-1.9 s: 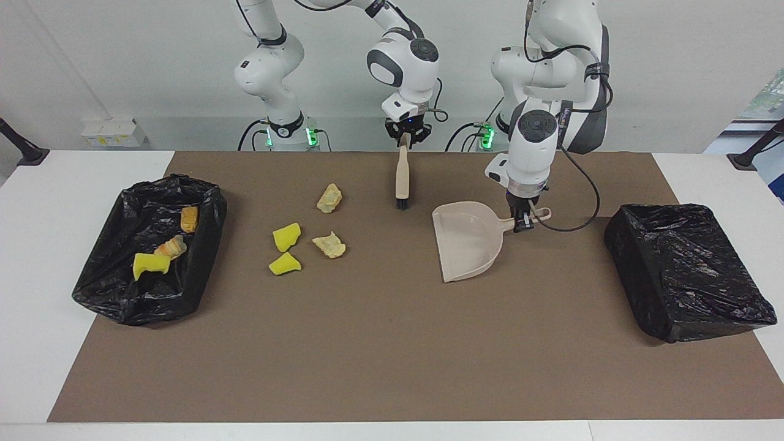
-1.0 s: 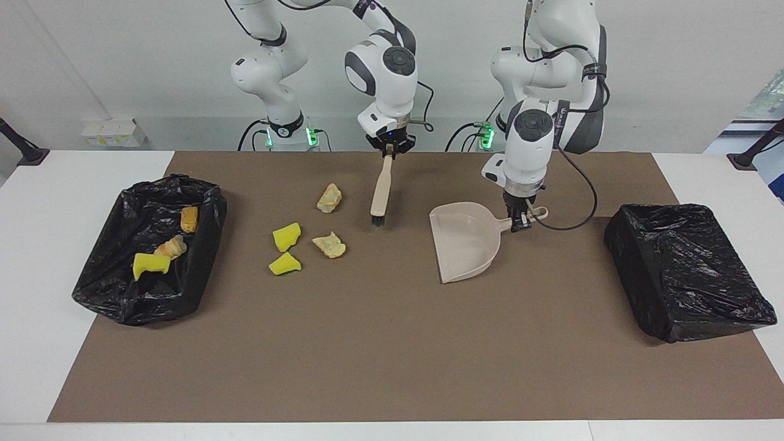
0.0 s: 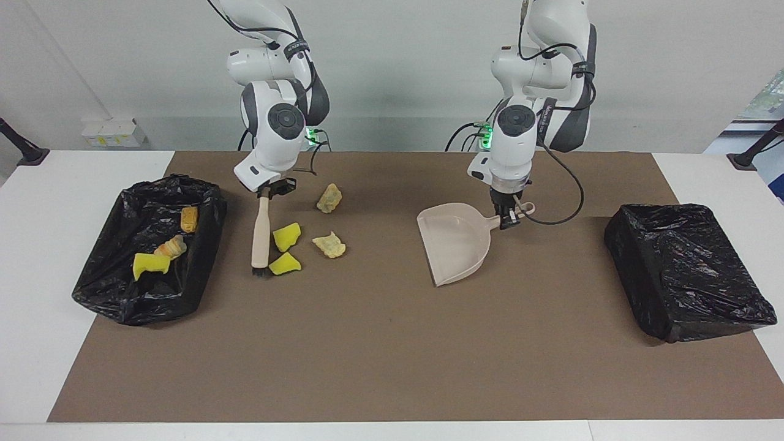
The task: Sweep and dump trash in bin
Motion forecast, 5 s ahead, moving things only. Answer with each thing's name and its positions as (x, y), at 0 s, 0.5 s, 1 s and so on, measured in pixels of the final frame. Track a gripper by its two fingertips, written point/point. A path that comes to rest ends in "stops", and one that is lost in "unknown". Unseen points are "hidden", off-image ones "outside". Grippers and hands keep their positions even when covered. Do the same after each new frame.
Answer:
beige hand brush: (262, 233) (285, 234) (316, 228) (349, 223) (364, 211) (314, 200) (290, 185) (308, 188) (346, 202) (378, 205) (379, 203)
beige dustpan: (458, 241) (428, 237) (406, 229) (405, 228) (405, 228) (406, 228) (407, 228) (408, 222) (409, 211) stops
yellow sponge piece: (287, 235) (305, 234) (334, 229) (366, 224) (394, 211) (392, 211) (393, 211) (394, 205) (395, 194) stops
yellow sponge piece: (284, 263) (305, 257) (336, 250) (371, 243) (401, 230) (393, 243) (394, 243) (393, 236) (395, 221) (411, 212) (420, 219)
flat bread scrap: (330, 245) (330, 245) (354, 241) (385, 231) (412, 218) (410, 223) (410, 224) (410, 219) (409, 208) (411, 200) (415, 203)
chunky bread scrap: (330, 197) (330, 197) (330, 197) (330, 197) (330, 197) (330, 197) (330, 197) (335, 202) (358, 210) (392, 212) (402, 215)
robot's left gripper: (499, 220)/(503, 228) (461, 210)/(467, 218) (441, 201)/(446, 209) (442, 201)/(447, 209) (443, 202)/(447, 209) (444, 202)/(448, 209) (445, 203)/(449, 210) (447, 201)/(450, 209) (444, 190)/(447, 198) (443, 189)/(446, 197) (448, 197)/(451, 205)
robot's right gripper: (260, 196)/(270, 197) (277, 199)/(286, 200) (315, 194)/(323, 194) (359, 187)/(367, 185) (340, 177)/(348, 173) (295, 169)/(304, 166) (290, 150)/(298, 150) (320, 154)/(328, 156) (348, 180)/(356, 182) (370, 177)/(378, 175) (366, 178)/(374, 175)

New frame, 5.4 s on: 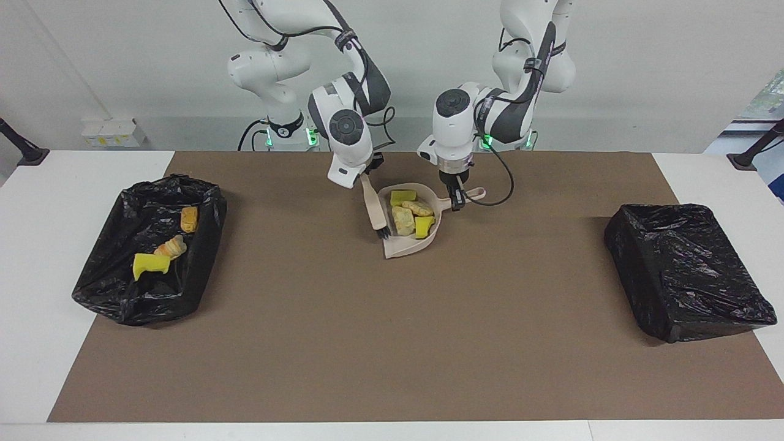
beige hand brush: (374, 203) (352, 201) (370, 188) (391, 177) (395, 174) (397, 172) (402, 170) stops
beige dustpan: (414, 217) (426, 224) (503, 225) (577, 226) (636, 224) (691, 224) (726, 235) (743, 233) (764, 220) (759, 217) (688, 219)
yellow sponge piece: (403, 198) (415, 204) (487, 201) (556, 203) (608, 202) (657, 203) (690, 212) (700, 209) (681, 220) stops
yellow sponge piece: (423, 227) (436, 235) (515, 236) (594, 237) (654, 233) (707, 233) (731, 247) (735, 250) (703, 268) stops
flat bread scrap: (418, 208) (430, 217) (506, 216) (580, 215) (637, 212) (688, 213) (717, 225) (721, 226) (690, 243) stops
chunky bread scrap: (403, 221) (415, 228) (490, 228) (566, 229) (624, 227) (674, 229) (698, 241) (700, 244) (672, 255) stops
robot's left gripper: (453, 205)/(456, 213) (479, 211)/(482, 219) (557, 208)/(562, 217) (636, 204)/(644, 213) (693, 197)/(703, 206) (755, 192)/(766, 200) outside outside outside outside (711, 187)/(718, 198)
robot's right gripper: (354, 171)/(362, 169) (345, 171)/(353, 169) (364, 160)/(372, 159) (387, 152)/(395, 152) (388, 149)/(396, 148) (387, 147)/(395, 147) (395, 147)/(402, 146) (400, 145)/(407, 144) (395, 143)/(421, 142) (380, 163)/(410, 164) (319, 186)/(353, 185)

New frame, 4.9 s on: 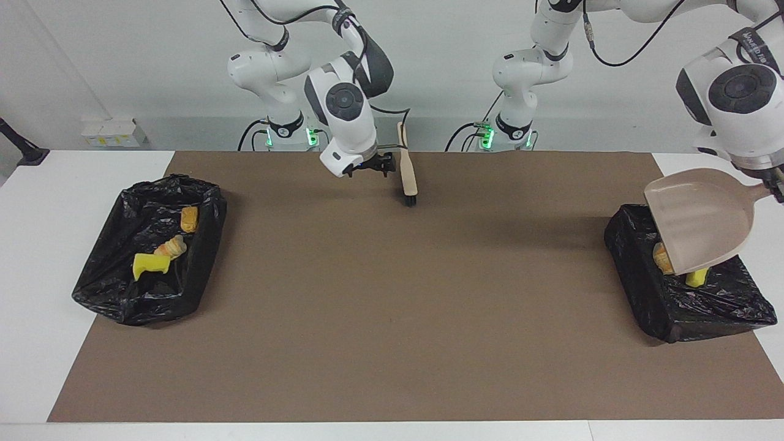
beige dustpan: (706, 217) (555, 235) (525, 240) (443, 261) (416, 279) (412, 284) stops
robot's left gripper: (724, 185)/(732, 197) (604, 203)/(611, 213) (497, 212)/(506, 220) (443, 224)/(454, 229) (415, 238)/(426, 239) (410, 241)/(421, 242) (419, 229)/(452, 230) (482, 221)/(518, 220) (542, 196)/(580, 198) (579, 153)/(622, 155) (600, 149)/(644, 150)
robot's right gripper: (326, 183)/(360, 182) (263, 200)/(298, 203) (214, 197)/(251, 204) (194, 175)/(234, 181) (179, 170)/(220, 177) (186, 162)/(227, 170) stops

